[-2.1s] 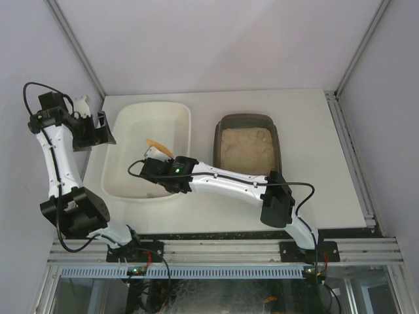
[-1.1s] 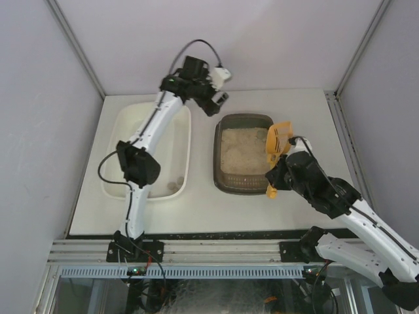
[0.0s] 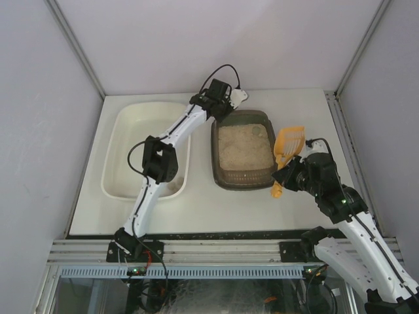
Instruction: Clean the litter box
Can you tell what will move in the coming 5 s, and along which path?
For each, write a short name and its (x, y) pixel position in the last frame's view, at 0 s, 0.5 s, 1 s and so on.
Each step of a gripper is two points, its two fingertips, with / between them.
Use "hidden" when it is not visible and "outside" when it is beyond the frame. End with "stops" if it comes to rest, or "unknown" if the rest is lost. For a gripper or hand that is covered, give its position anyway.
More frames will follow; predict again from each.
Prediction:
orange slotted litter scoop: (287, 155) (279, 156) (258, 158) (242, 157) (242, 158) (237, 156) (234, 155) (234, 154) (241, 153) (250, 170) (254, 167)
dark litter box with sand: (244, 150) (241, 157) (242, 167) stops
grey litter clump: (256, 130) (238, 134) (226, 146) (225, 148) (225, 148) (223, 149) (221, 150) (223, 151) (231, 148) (239, 164) (244, 158)
robot's left gripper: (224, 116)/(224, 117) (205, 135)/(207, 136) (201, 164)/(221, 168) (178, 126)/(198, 120) (158, 125)/(175, 114) (152, 131)/(168, 119) (153, 135)/(168, 122) (153, 137)/(169, 124) (153, 139)/(169, 127) (147, 143)/(165, 133) (145, 145)/(167, 139)
robot's right gripper: (274, 175)/(275, 175) (266, 175)/(266, 176) (252, 181)/(253, 181) (245, 178)/(245, 178) (249, 174)/(250, 174) (242, 171)/(243, 171) (237, 173)/(237, 173) (234, 172)/(234, 172) (243, 173)/(243, 173) (246, 191)/(246, 192) (250, 185)/(250, 185)

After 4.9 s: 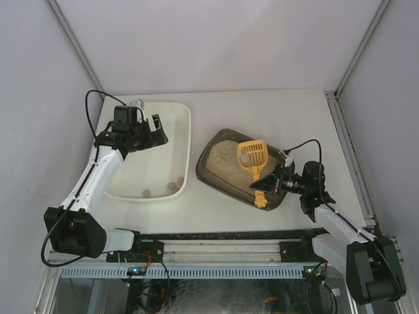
orange slotted litter scoop: (255, 167) (249, 169) (256, 165) (247, 162) (221, 147) (167, 148) (155, 155) (173, 151) (240, 149) (256, 160) (251, 160)
grey litter clump: (245, 158) (240, 161) (248, 158) (236, 152) (212, 139) (159, 141) hidden hidden (140, 160) stops
robot's left gripper: (145, 145)/(167, 139) (145, 145)/(166, 141) (149, 142)/(170, 146) (142, 142)/(163, 145) (111, 136)/(134, 136) (98, 152)/(117, 146) (94, 153)/(114, 147) (95, 152)/(114, 147) (116, 158)/(134, 154) (111, 154)/(130, 145) (109, 156)/(129, 147)
robot's right gripper: (249, 186)/(249, 186) (246, 186)/(246, 186) (247, 183)/(247, 184) (249, 180)/(249, 180) (220, 163)/(221, 163) (166, 169)/(167, 169) (177, 174)/(177, 174) (187, 165)/(188, 164) (259, 169)/(260, 168) (270, 175)/(271, 175) (268, 171)/(268, 170)

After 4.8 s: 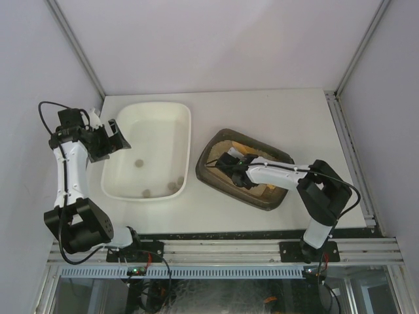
orange slotted litter scoop: (251, 161) (253, 158) (245, 158) (242, 155) (244, 158) (247, 152) (247, 159) (248, 170) (254, 164) (250, 165) (249, 159)
grey litter clump: hidden hidden hidden hidden hidden (240, 148) (238, 155) (240, 162) (246, 157) (241, 162) (242, 155)
robot's left gripper: (110, 156)/(129, 146) (110, 157)/(129, 147) (111, 158)/(130, 148) (113, 160)/(131, 150) (114, 159)/(133, 150) (116, 159)/(134, 150) (121, 158)/(140, 151) (114, 156)/(136, 150) (112, 155)/(134, 149) stops
robot's right gripper: (266, 173)/(267, 173) (266, 171)/(267, 171) (252, 175)/(253, 175) (245, 174)/(246, 174) (248, 177)/(248, 177) (250, 172)/(251, 172) (248, 181)/(249, 181) (243, 189)/(244, 189) (248, 182)/(248, 182) stops

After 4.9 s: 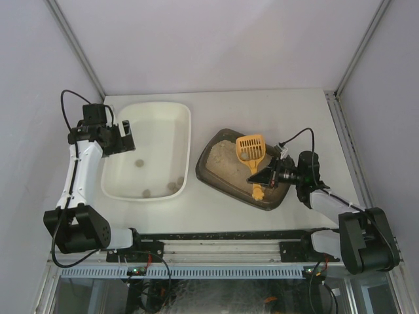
orange slotted litter scoop: (252, 161) (230, 148) (184, 161) (166, 176) (183, 165) (236, 164) (278, 167) (293, 171) (301, 173) (302, 173) (288, 172)
grey litter clump: (244, 156) (223, 147) (178, 161) hidden (166, 194) (166, 194) (166, 194) hidden hidden hidden (166, 194)
robot's left gripper: (110, 154)/(132, 149) (100, 139)/(124, 135) (91, 142)/(109, 134) (84, 141)/(102, 132) (85, 135)/(106, 127) (171, 98)/(186, 111) (239, 116)/(244, 135) (259, 138)/(260, 156) (263, 144)/(263, 144) (248, 145)/(248, 145) (222, 147)/(222, 147)
robot's right gripper: (247, 180)/(247, 180) (233, 173)/(233, 173) (189, 180)/(189, 180) (187, 189)/(187, 188) (193, 181)/(194, 180) (241, 184)/(242, 184) (262, 189)/(262, 189) (278, 194)/(278, 194) (281, 193)/(281, 193) (285, 194)/(285, 194) (274, 194)/(274, 194)

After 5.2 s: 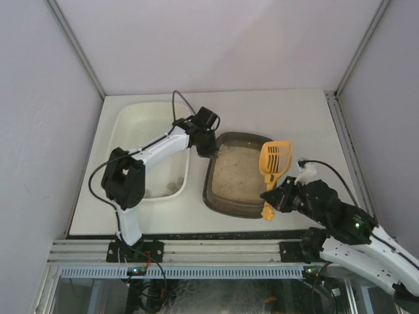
orange slotted litter scoop: (274, 172) (261, 166) (252, 160) (239, 167) (233, 170) (235, 169) (242, 165) (240, 165) (234, 165) (231, 169) (228, 172)
dark litter box with sand: (240, 175) (242, 176) (244, 176) (244, 176) (244, 176) (244, 176) (244, 176) (244, 176) (245, 177) (246, 181) (247, 181)
robot's left gripper: (216, 156)/(216, 156) (218, 162)/(218, 162) (218, 162)/(225, 156) (203, 91)/(214, 88) (212, 116)/(223, 113) (208, 127)/(220, 125) (209, 125)/(220, 125) (223, 136)/(233, 138) (221, 139)/(231, 144) (217, 145)/(227, 150) (217, 146)/(227, 151)
robot's right gripper: (263, 194)/(263, 194) (248, 179)/(248, 179) (248, 179)/(248, 180) (229, 190)/(229, 190) (225, 181)/(225, 181) (223, 183)/(223, 183) (229, 174)/(230, 174) (230, 174)/(230, 174) (226, 175)/(226, 176) (224, 181)/(224, 181) (221, 186)/(222, 186)

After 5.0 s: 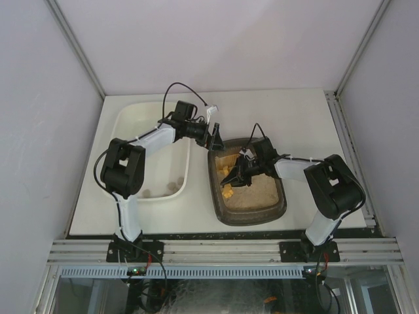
orange slotted litter scoop: (228, 172) (226, 172) (226, 174) (231, 176) (241, 175) (251, 170) (254, 167) (255, 175) (254, 180) (249, 173) (244, 163)
grey litter clump: hidden hidden hidden (224, 171) (233, 168) (243, 162) (246, 158) (247, 167) (247, 171) (243, 162) (238, 152)
robot's left gripper: (217, 146)/(227, 151) (215, 146)/(225, 150) (215, 146)/(225, 150) (215, 146)/(225, 150) (210, 153)/(221, 157) (188, 134)/(203, 139) (180, 142)/(196, 148) (169, 144)/(186, 150) (161, 151)/(180, 157) (155, 151)/(175, 156) (121, 138)/(142, 137)
robot's right gripper: (221, 185)/(221, 186) (216, 185)/(216, 185) (217, 188)/(217, 189) (227, 200)/(228, 200) (238, 198)/(239, 198) (244, 194)/(245, 194) (244, 189)/(244, 189) (240, 198)/(240, 198) (239, 200)/(240, 200) (239, 195)/(240, 195) (220, 174)/(220, 174)

